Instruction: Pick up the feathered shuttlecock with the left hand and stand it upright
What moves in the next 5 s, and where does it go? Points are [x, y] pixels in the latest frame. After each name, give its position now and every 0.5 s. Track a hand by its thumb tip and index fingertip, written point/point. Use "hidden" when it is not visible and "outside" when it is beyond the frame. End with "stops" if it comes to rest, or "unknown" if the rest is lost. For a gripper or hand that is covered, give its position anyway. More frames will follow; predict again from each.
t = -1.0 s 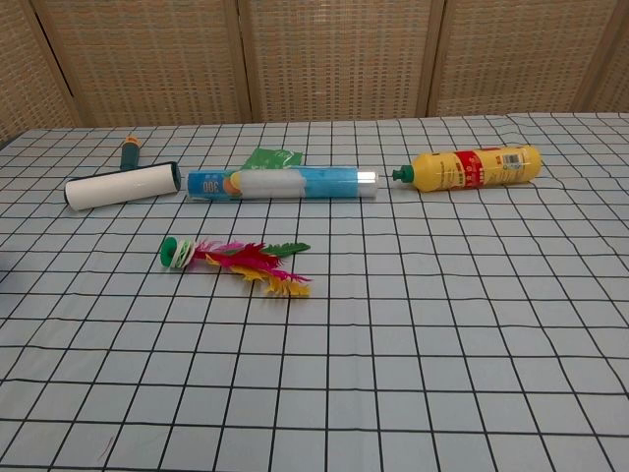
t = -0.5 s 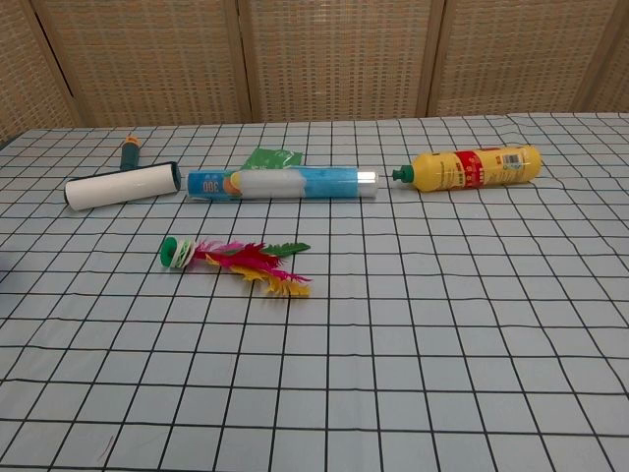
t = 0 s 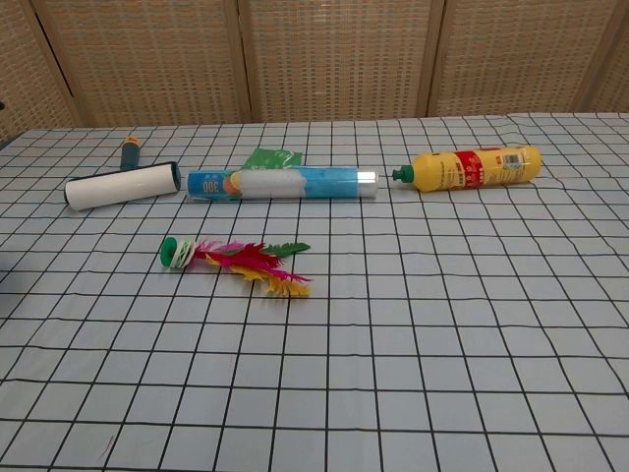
feathered shuttlecock: [237, 263] [237, 263] [237, 263] [237, 263] [237, 263] [237, 263] [237, 263] [236, 261] [229, 251] [213, 223] [185, 195]
left robot hand: outside [137, 254]/[192, 152] [253, 275]/[294, 202] [283, 291]/[310, 237] [280, 297]/[295, 262] [289, 292]/[300, 272] [282, 286]/[290, 273] [276, 278]/[283, 274] [266, 255]/[272, 251] [235, 191]/[241, 185] [175, 141]/[184, 133]

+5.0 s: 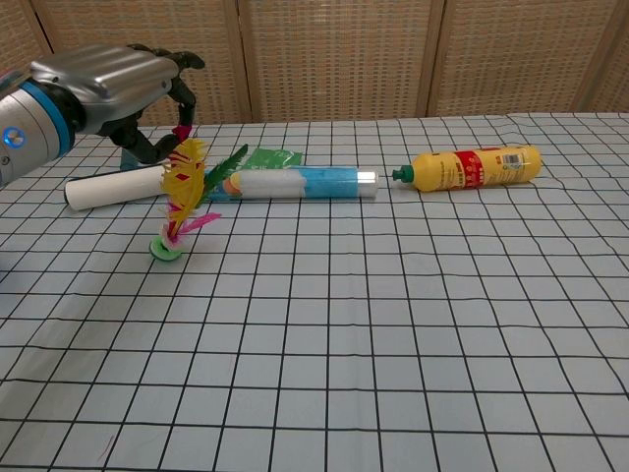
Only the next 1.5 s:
feathered shuttlecock: [185, 195] [199, 185] [180, 195] [162, 196]
left robot hand: [175, 141]/[184, 133] [159, 122]/[170, 113] [149, 154]/[170, 130] [59, 155]/[90, 31]

